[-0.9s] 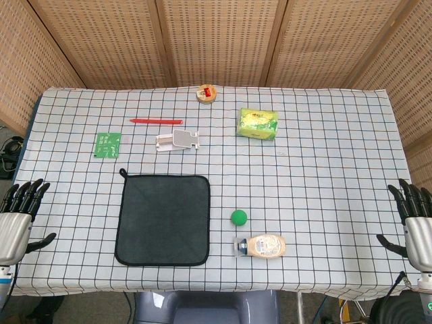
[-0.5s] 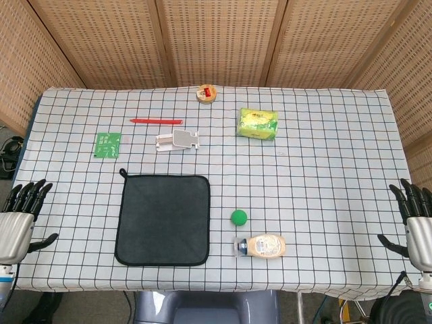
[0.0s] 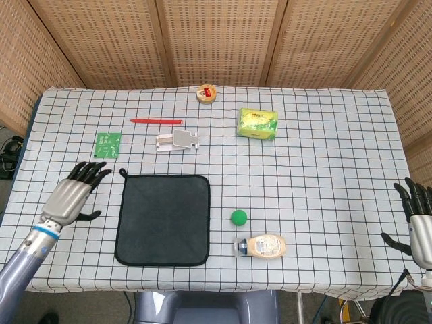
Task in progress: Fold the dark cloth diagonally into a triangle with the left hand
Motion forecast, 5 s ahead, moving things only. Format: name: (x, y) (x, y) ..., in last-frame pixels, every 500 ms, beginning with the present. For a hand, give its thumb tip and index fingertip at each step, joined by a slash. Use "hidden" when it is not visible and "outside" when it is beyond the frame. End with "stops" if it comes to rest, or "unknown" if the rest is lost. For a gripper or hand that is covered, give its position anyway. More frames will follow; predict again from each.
dark cloth with yellow underside: (163, 220) (163, 220) (163, 220) (163, 220) (163, 220) (163, 220) (164, 221) (165, 222) (161, 225) (158, 228) (156, 230)
left robot hand: (101, 212)/(111, 171) (162, 179)/(173, 164) (188, 180)/(198, 169) (194, 183)/(202, 173) (200, 183)/(206, 176) (203, 182)/(207, 179) (204, 184)/(207, 181) (201, 190)/(204, 186) (181, 206)/(184, 202) (165, 223)/(169, 218) (153, 235)/(157, 230)
right robot hand: (381, 234)/(394, 184) (387, 232)/(400, 182) (391, 229)/(408, 180) (394, 228)/(413, 178) (397, 227)/(417, 177) (399, 227)/(420, 177) (399, 227)/(419, 177) (397, 228)/(417, 177) stops

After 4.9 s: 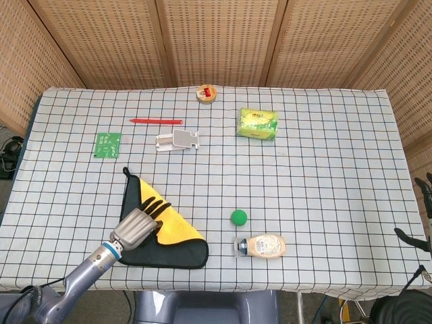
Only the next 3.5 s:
dark cloth with yellow underside: (156, 230) (154, 232) (152, 233) (151, 234) (149, 234) stops
left robot hand: (155, 234)/(159, 228) (149, 242)/(152, 237) (140, 245)/(144, 240) (133, 249)/(137, 244) (127, 252)/(132, 246) (123, 254)/(127, 248) (117, 262)/(136, 237) (111, 255)/(134, 215)

